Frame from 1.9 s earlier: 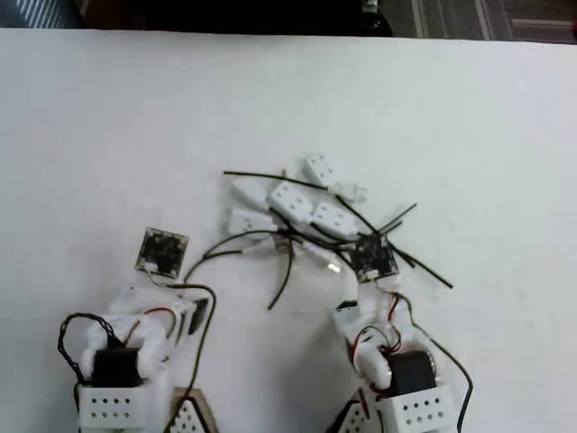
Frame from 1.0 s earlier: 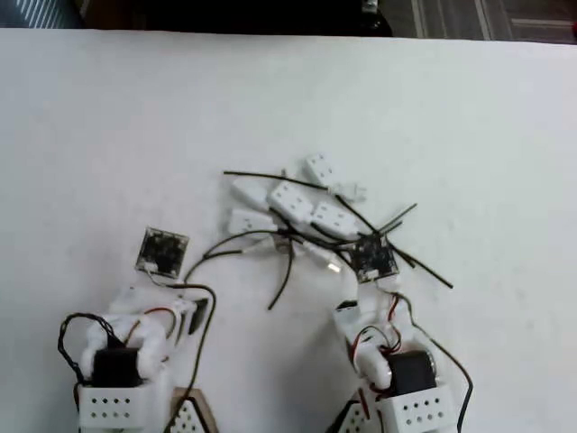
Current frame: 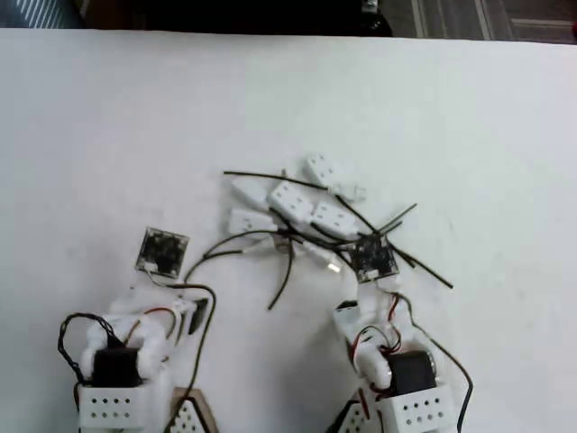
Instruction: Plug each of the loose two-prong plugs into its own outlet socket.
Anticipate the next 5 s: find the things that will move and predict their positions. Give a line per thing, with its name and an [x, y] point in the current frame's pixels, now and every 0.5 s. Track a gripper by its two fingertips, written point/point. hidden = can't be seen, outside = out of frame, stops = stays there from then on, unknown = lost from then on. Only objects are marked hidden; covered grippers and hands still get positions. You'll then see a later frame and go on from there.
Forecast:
left gripper: [185, 305]/[196, 307] [185, 305]/[196, 307] [185, 305]/[196, 307] [182, 305]/[193, 307] [173, 305]/[180, 307] [173, 305]/[180, 307] [173, 305]/[180, 307] [173, 305]/[180, 307] [172, 305]/[180, 306] [172, 304]/[179, 306] [170, 299]/[178, 301]
right gripper: [343, 305]/[352, 302] [339, 305]/[348, 303] [336, 289]/[346, 286] [333, 243]/[342, 240] [318, 231]/[329, 226] [304, 247]/[322, 235] [301, 263]/[321, 247] [302, 266]/[322, 251] stops

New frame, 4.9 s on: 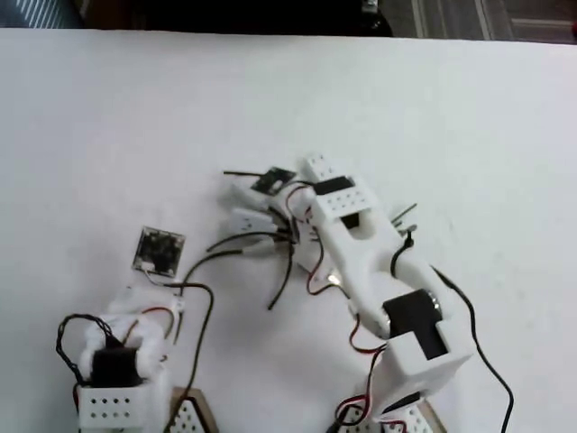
white two-prong plug with black cord: [316, 262] [319, 253] [322, 244] [287, 250] [292, 264] [297, 279] [319, 255] [349, 233] [376, 227] [392, 226] [400, 224]
left gripper: [171, 304]/[179, 306] [166, 279]/[174, 280] [161, 253]/[169, 254] [166, 196]/[173, 197] [192, 209]/[204, 213] [218, 222]/[235, 230] [201, 214]/[219, 222] [207, 222]/[229, 235] [241, 220]/[266, 234] [267, 210]/[296, 219] [279, 207]/[312, 210]
right gripper: [306, 266]/[320, 253] [310, 259]/[324, 247] [314, 251]/[328, 240] [274, 256]/[293, 245] [263, 262]/[279, 251] [253, 267]/[265, 257] [282, 242]/[298, 234] [316, 220]/[335, 217] [344, 207]/[363, 209] [363, 199]/[381, 204] [372, 196]/[391, 201]

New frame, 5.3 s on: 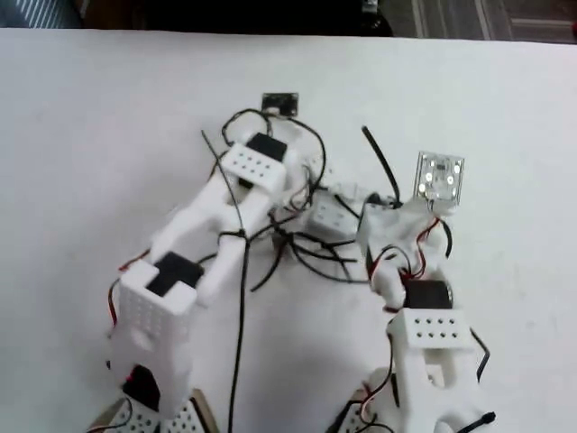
white outlet socket with black cord: hidden hidden [240, 183] [240, 183] [236, 181] [232, 179] [202, 158] hidden hidden [209, 269] [212, 267]
left gripper: [276, 204]/[305, 206] [273, 189]/[296, 192] [249, 162]/[269, 166] [247, 189]/[279, 197] [235, 189]/[263, 195] [222, 188]/[247, 193] [193, 163]/[216, 167] [191, 166]/[213, 173] [187, 201]/[209, 216] [185, 253]/[203, 272] [188, 278]/[204, 296]

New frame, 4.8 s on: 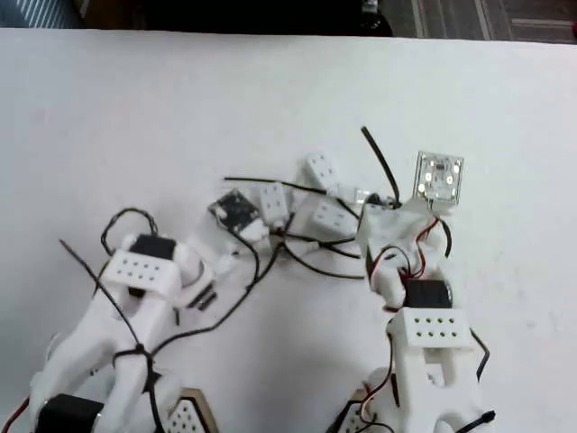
white two-prong plug with black cord: [400, 224] [400, 224] [400, 224] [400, 224] [400, 224] [400, 224] [400, 224] [362, 226] [291, 247] [257, 252] [238, 254]
white outlet socket with black cord: [213, 271] [211, 262] [204, 258] [209, 259] [213, 265] [217, 271] [222, 274] stops
left gripper: [189, 285]/[206, 305] [185, 267]/[202, 283] [180, 254]/[198, 269] [186, 265]/[204, 281] [190, 270]/[207, 287] [198, 276]/[215, 295] [211, 267]/[236, 290] [175, 228]/[202, 243] [129, 251]/[154, 252] [114, 260]/[138, 258] [105, 266]/[128, 262]
right gripper: [372, 196]/[391, 201] [372, 196]/[391, 201] [372, 196]/[391, 201] [372, 196]/[391, 201] [372, 196]/[391, 201] [372, 196]/[391, 201] [372, 196]/[391, 201] [330, 214]/[349, 213] [257, 246]/[274, 238] [235, 260]/[251, 248] [224, 268]/[239, 253]

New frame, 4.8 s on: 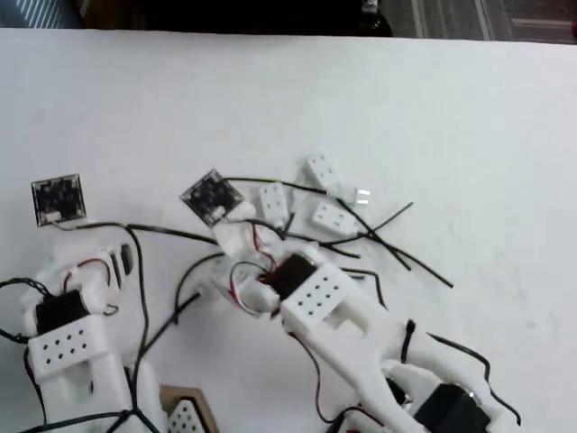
white two-prong plug with black cord: [236, 254] [240, 254] [243, 254] [242, 255] [242, 258] [243, 264] [243, 265] [241, 262] [240, 256] [233, 244] [224, 222]
white outlet socket with black cord: [222, 274] [223, 275] [225, 275] [227, 279] [229, 281] [231, 282] [231, 282] [229, 280] [225, 275] [220, 263] [214, 242]
left gripper: [105, 266]/[128, 262] [105, 266]/[128, 262] [105, 266]/[128, 262] [107, 268]/[132, 264] [99, 266]/[128, 262] [101, 260]/[137, 260] [157, 275]/[189, 292] [197, 284]/[224, 313] [208, 280]/[234, 314] [211, 273]/[234, 301] [211, 255]/[231, 277]
right gripper: [222, 268]/[237, 253] [226, 268]/[242, 253] [231, 268]/[247, 253] [230, 268]/[246, 254] [231, 271]/[249, 254] [260, 251]/[280, 236] [305, 223]/[324, 213] [322, 214]/[342, 207] stops

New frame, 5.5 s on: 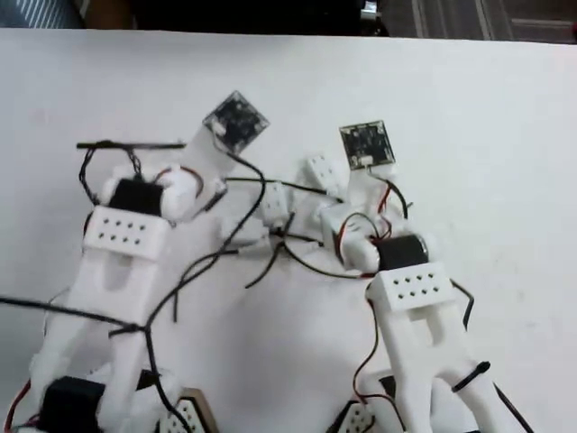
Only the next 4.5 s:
white two-prong plug with black cord: [209, 162] [232, 132] [249, 109] [251, 110] [253, 122] stops
white outlet socket with black cord: [198, 185] [222, 154] [240, 130] [243, 130] [245, 140] stops
left gripper: [198, 187]/[218, 202] [216, 153]/[237, 169] [229, 128]/[251, 144] [229, 126]/[255, 144] [221, 128]/[251, 149] [187, 142]/[214, 157] [150, 161]/[176, 170] [147, 229]/[166, 234] [154, 258]/[169, 262] [157, 263]/[171, 267]
right gripper: [325, 216]/[345, 208] [328, 216]/[347, 209] [329, 216]/[349, 209] [329, 216]/[349, 209] [327, 219]/[347, 211] [319, 228]/[339, 220] [311, 237]/[330, 228] [295, 240]/[317, 233] [286, 242]/[313, 237] [282, 238]/[310, 236]

